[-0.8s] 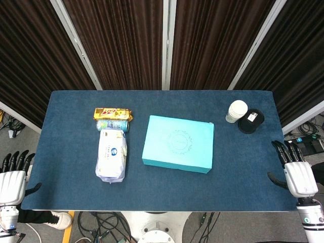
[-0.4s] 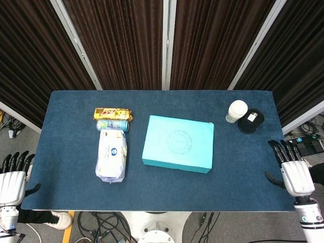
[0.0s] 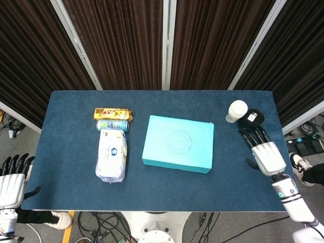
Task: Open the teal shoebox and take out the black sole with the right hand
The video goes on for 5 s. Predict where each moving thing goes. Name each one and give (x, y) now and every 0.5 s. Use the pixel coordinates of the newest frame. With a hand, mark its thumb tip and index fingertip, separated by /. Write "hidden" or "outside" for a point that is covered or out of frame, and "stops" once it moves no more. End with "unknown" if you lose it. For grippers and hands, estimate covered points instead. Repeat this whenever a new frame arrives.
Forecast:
teal shoebox: (178, 144) (178, 144) (177, 144) (176, 145) (175, 144) (175, 142) (176, 136) (181, 127) (185, 119) stops
right hand: (246, 159)/(239, 130) (225, 146)/(213, 120) (213, 149)/(199, 129) (206, 155)/(192, 141) (208, 156)/(195, 144) (212, 153)/(204, 137) (216, 144)/(212, 123) (216, 124)/(224, 108) (218, 106)/(238, 85) (214, 109)/(230, 77) (199, 132)/(190, 104)

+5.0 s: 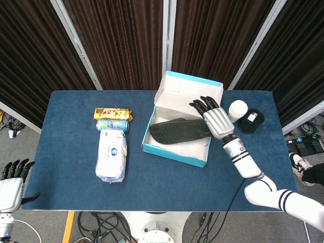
black sole: (180, 131) (180, 131) (180, 132) (181, 136) (183, 141) (180, 139) (177, 133) (169, 147) (165, 184) (163, 187) (157, 179)
right hand: (199, 132)/(190, 104) (178, 134)/(173, 115) (175, 136)/(170, 118) (174, 140)/(169, 123) (175, 145)/(168, 129) (172, 143)/(165, 130) (173, 138)/(166, 124) (170, 150)/(161, 135) (168, 181)/(156, 167) (163, 187)/(151, 175) (154, 185)/(140, 168)

